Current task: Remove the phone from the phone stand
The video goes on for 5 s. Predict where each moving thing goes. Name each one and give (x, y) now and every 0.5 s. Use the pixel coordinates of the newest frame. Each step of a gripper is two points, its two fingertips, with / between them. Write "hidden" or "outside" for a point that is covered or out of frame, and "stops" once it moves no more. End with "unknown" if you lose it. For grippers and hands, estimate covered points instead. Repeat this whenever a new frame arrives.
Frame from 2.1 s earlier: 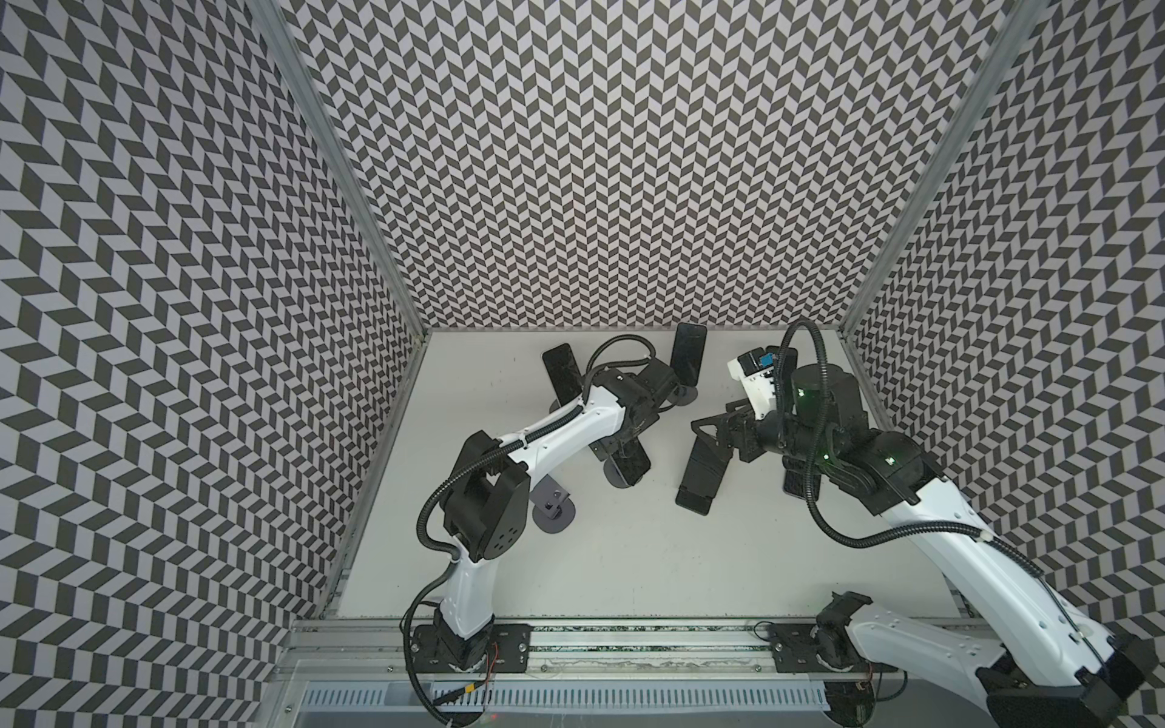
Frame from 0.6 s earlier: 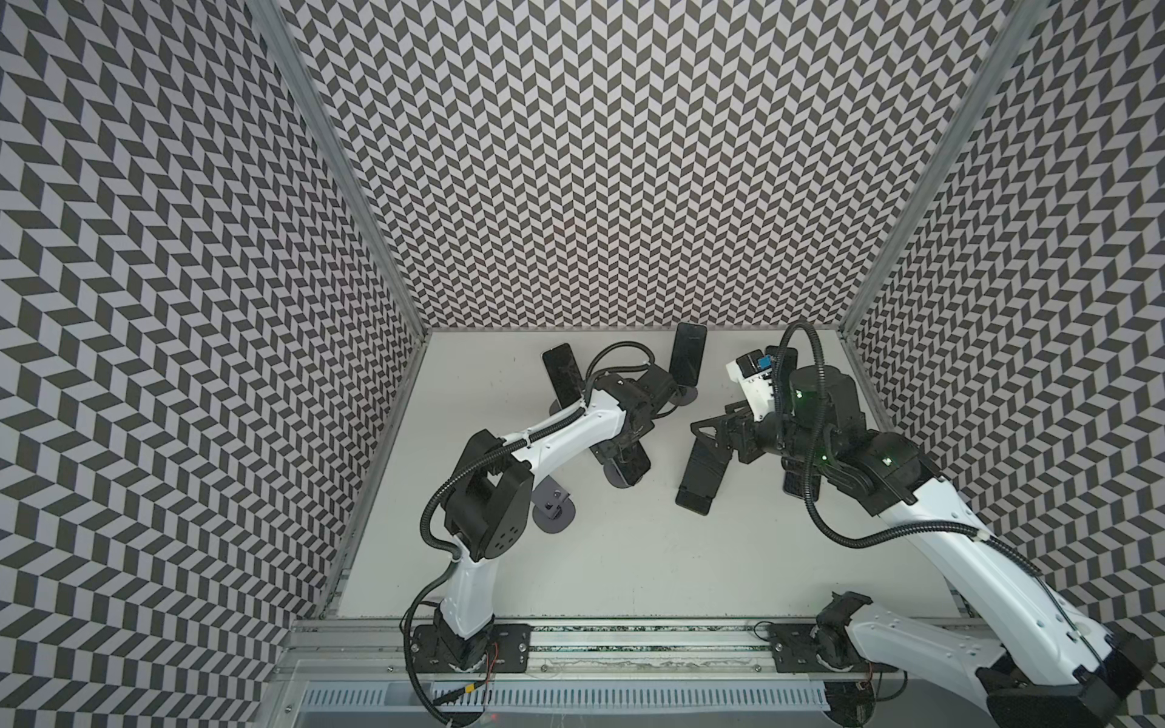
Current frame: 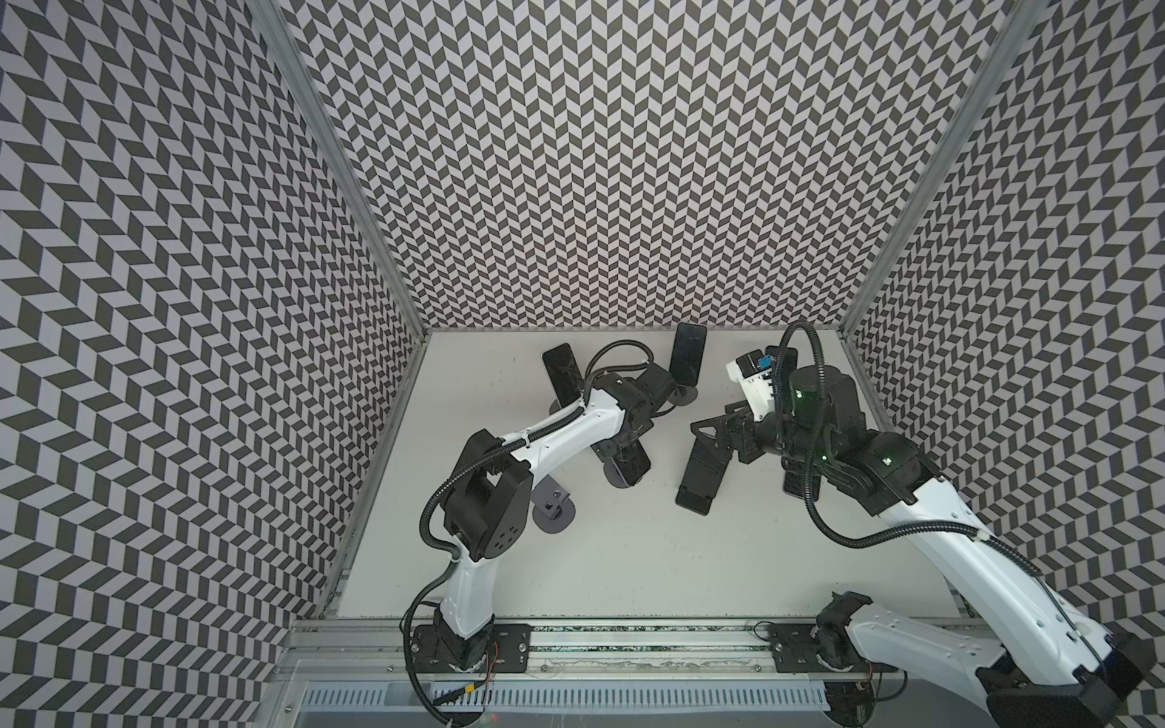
black phone: (626, 451) (626, 451) (626, 451) (626, 450) (625, 448) (624, 446) (624, 442) (623, 436) (623, 432) (623, 427) (613, 420)
left gripper: (610, 460)/(639, 444) (611, 459)/(639, 443) (612, 459)/(639, 442) (611, 457)/(638, 441) (610, 456)/(637, 439) (610, 453)/(637, 437) (609, 449)/(636, 432) (608, 444)/(635, 427) (609, 440)/(636, 422) (609, 435)/(637, 418) (600, 429)/(628, 411)

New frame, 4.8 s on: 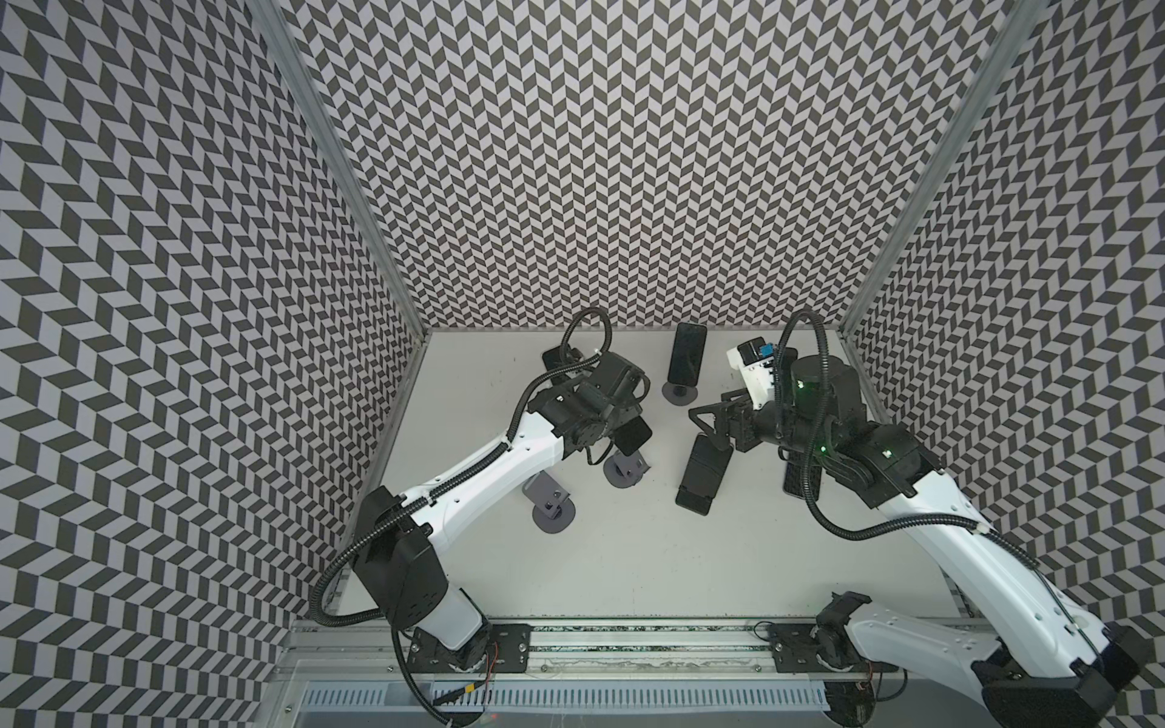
black phone: (623, 424) (602, 415) (572, 407) (542, 412) (522, 419) (520, 425) (514, 426) (507, 426) (512, 436) stops
left gripper: (610, 433)/(637, 415) (589, 424)/(617, 406) (559, 416)/(586, 398) (529, 420)/(555, 402) (509, 425)/(535, 407) (504, 426)/(532, 410) (497, 427)/(527, 412) (491, 425)/(522, 413) (494, 429)/(525, 420) (493, 420)/(525, 411) (486, 420)/(519, 411)
right gripper: (688, 411)/(715, 442) (682, 404)/(711, 437) (672, 397)/(702, 430) (654, 405)/(687, 436) (641, 416)/(676, 446) (642, 418)/(678, 449) (640, 415)/(678, 447) (642, 417)/(682, 451) stops

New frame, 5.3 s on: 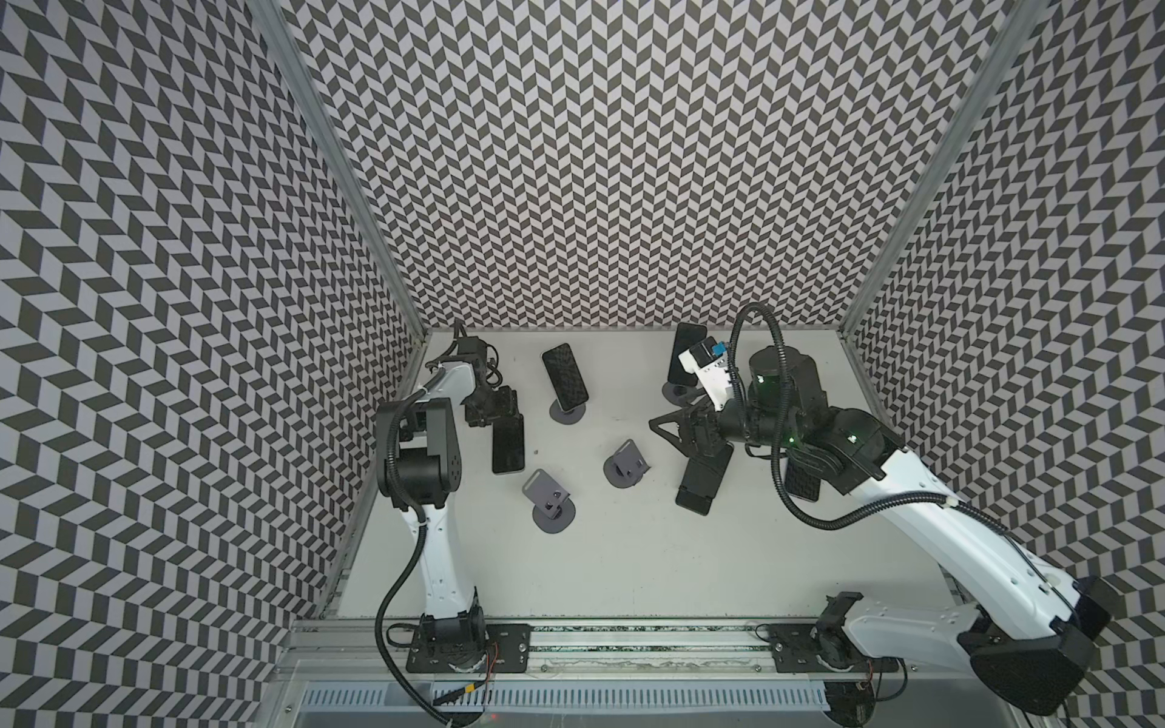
left gripper: (486, 420)/(519, 409) (485, 405)/(515, 394) (484, 389)/(512, 378) (499, 414)/(518, 385) (517, 450)/(526, 398) (531, 455)/(538, 415) (535, 461)/(543, 426) (538, 469)/(546, 435) (538, 474)/(547, 441) stops
right gripper: (650, 422)/(690, 455) (651, 416)/(691, 451) (653, 411)/(692, 447) (648, 426)/(682, 458) (642, 446)/(670, 474) (633, 451)/(656, 475) (626, 454)/(647, 476) (619, 457)/(638, 478) (614, 459)/(632, 479) stops

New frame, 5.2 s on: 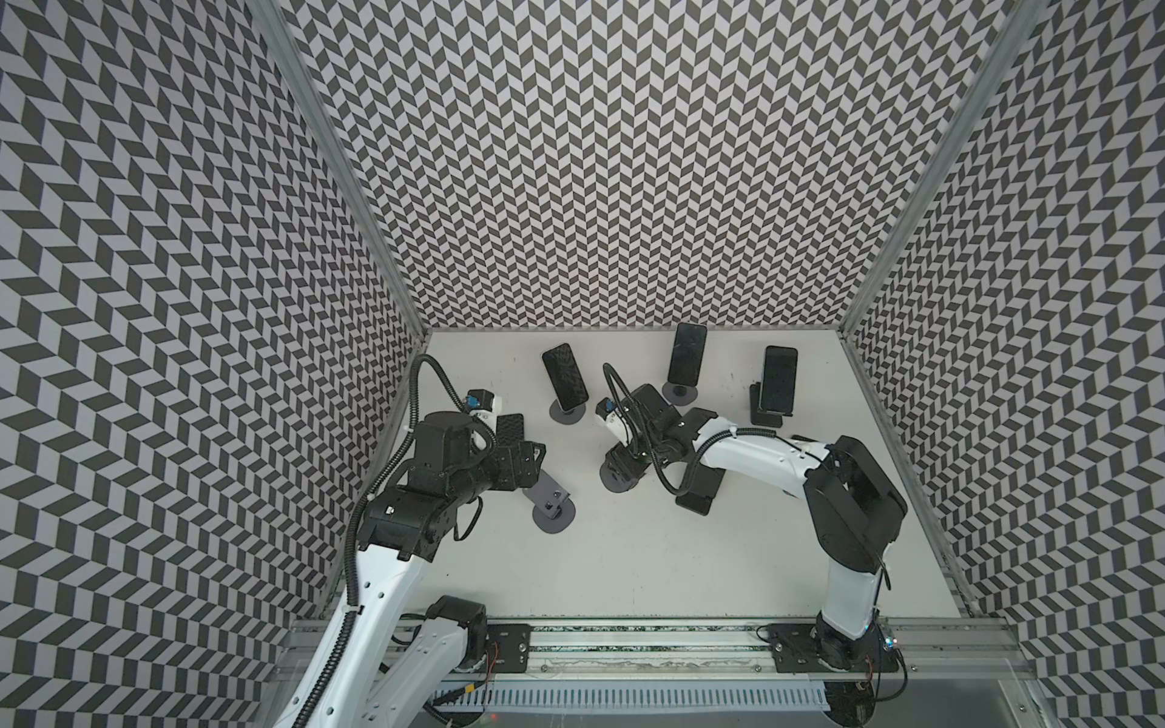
grey phone stand: (621, 470) (598, 499) (576, 528) (559, 548) (550, 554) stops
left gripper: (535, 480)/(544, 446) (531, 478)/(540, 442) (527, 475)/(536, 437) (522, 472)/(529, 431) (515, 468)/(517, 422) (507, 439)/(507, 385) (546, 420)/(556, 369) (586, 420)/(605, 380) (572, 442)/(611, 448) (582, 445)/(620, 493) (581, 455)/(616, 505)
right gripper: (610, 460)/(626, 479) (589, 490)/(605, 507) (568, 519)/(584, 536) (548, 538)/(567, 555) (531, 542)/(554, 558) (542, 520)/(566, 541) (607, 449)/(626, 475) (665, 392)/(676, 419) (664, 404)/(670, 432) (654, 421)/(670, 450) (650, 428)/(670, 456)

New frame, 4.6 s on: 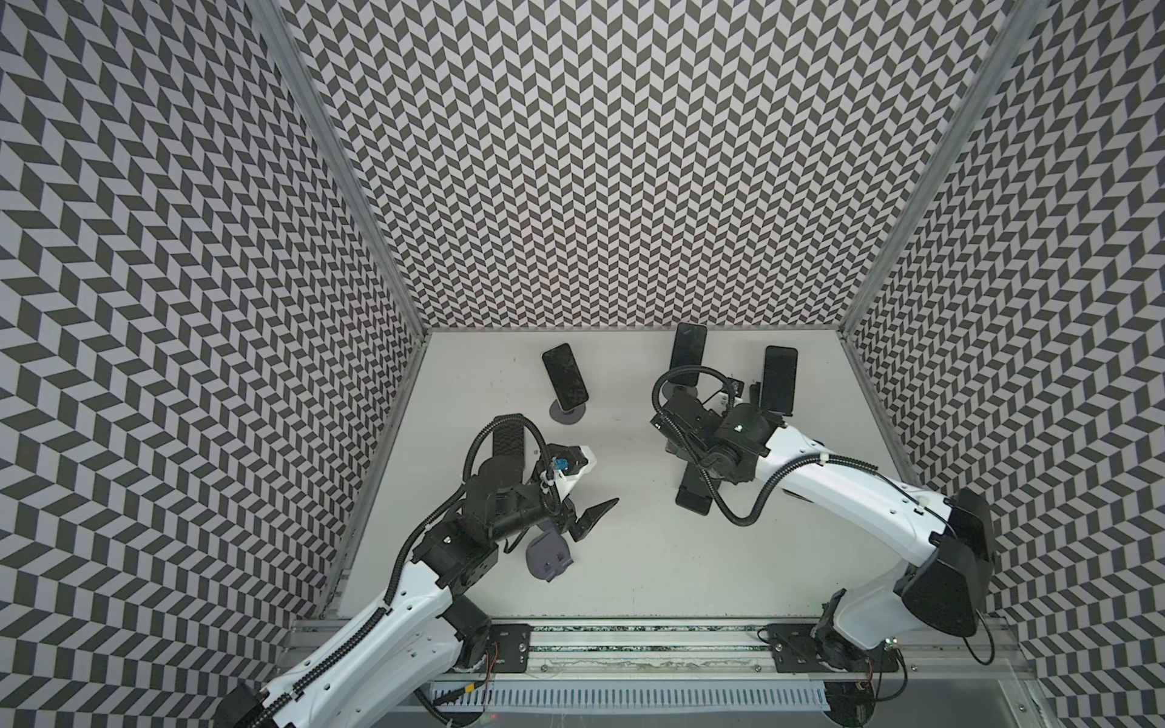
left gripper: (582, 450)/(619, 499) (581, 455)/(616, 506) (582, 447)/(618, 497) (581, 437)/(618, 488) (579, 434)/(616, 483) stops

